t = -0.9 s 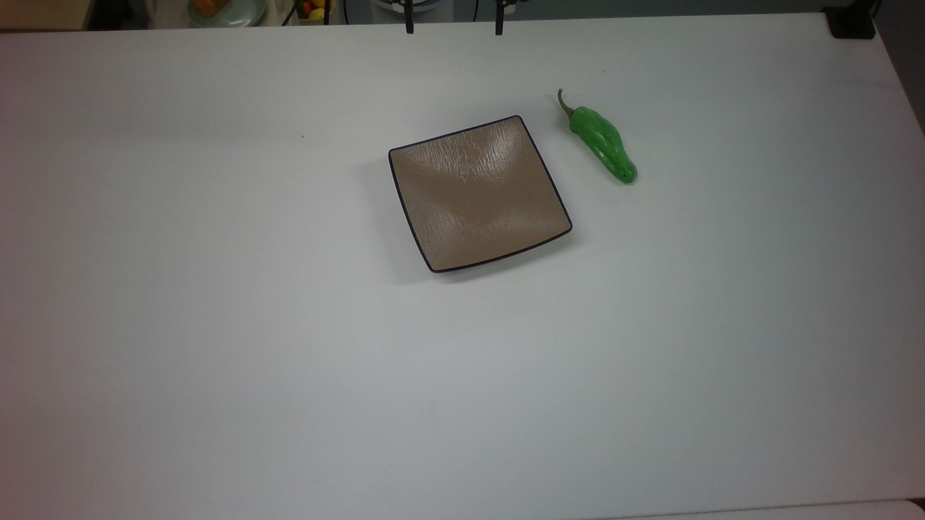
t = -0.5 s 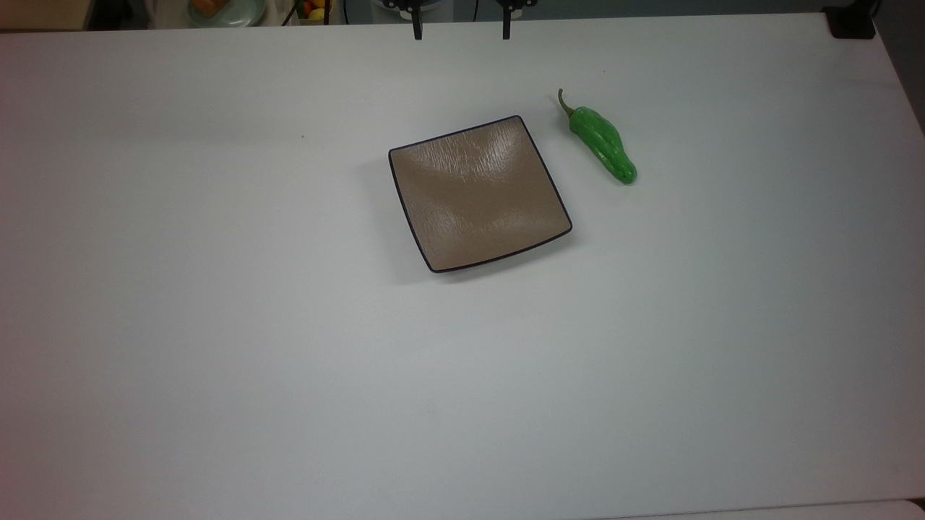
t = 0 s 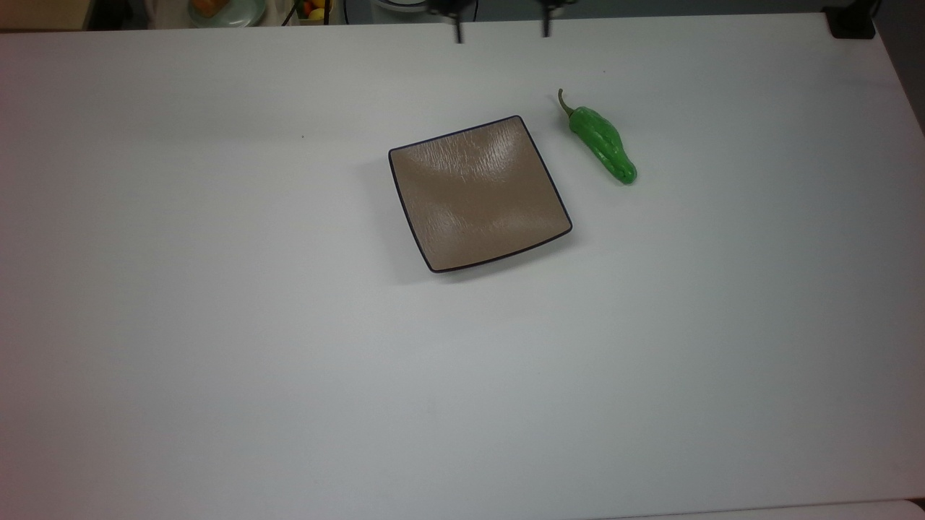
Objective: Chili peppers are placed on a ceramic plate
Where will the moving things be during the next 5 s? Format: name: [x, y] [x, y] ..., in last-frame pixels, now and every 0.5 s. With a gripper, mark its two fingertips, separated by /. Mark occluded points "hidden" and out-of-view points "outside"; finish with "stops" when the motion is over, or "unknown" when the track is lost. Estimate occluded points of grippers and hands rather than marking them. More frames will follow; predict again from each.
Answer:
green chili pepper: [601, 142] [601, 142] [601, 142] [601, 142] [601, 142] [601, 142] [601, 143] [618, 136] [620, 116] [568, 113] [519, 137]
gripper: [464, 38]/[541, 31] [577, 42]/[644, 25] [595, 89]/[656, 73] [592, 126]/[648, 111] [583, 149]/[634, 133] [579, 155]/[625, 140] [590, 155]/[610, 149] [601, 152]/[622, 146] [613, 122]/[636, 115] [552, 111]/[579, 108] [492, 136]/[519, 135]

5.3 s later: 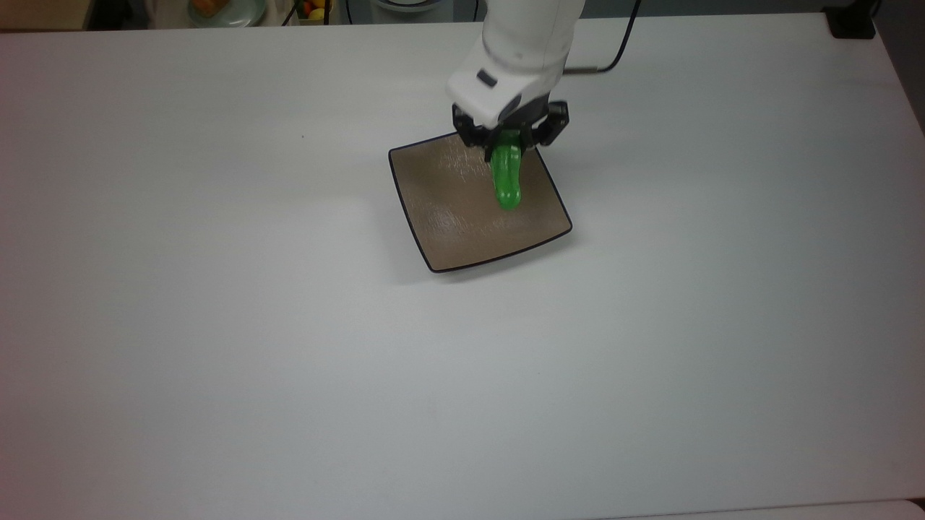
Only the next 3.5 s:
green chili pepper: [506, 157] [506, 193] [506, 209] [500, 207] [490, 205] stops
gripper: [491, 159]/[518, 158] [495, 195]/[520, 194] [496, 213]/[521, 212] [485, 211]/[529, 211] [478, 204]/[541, 205] [461, 104]/[535, 112] [397, 22]/[474, 31] [368, 40]/[448, 37]

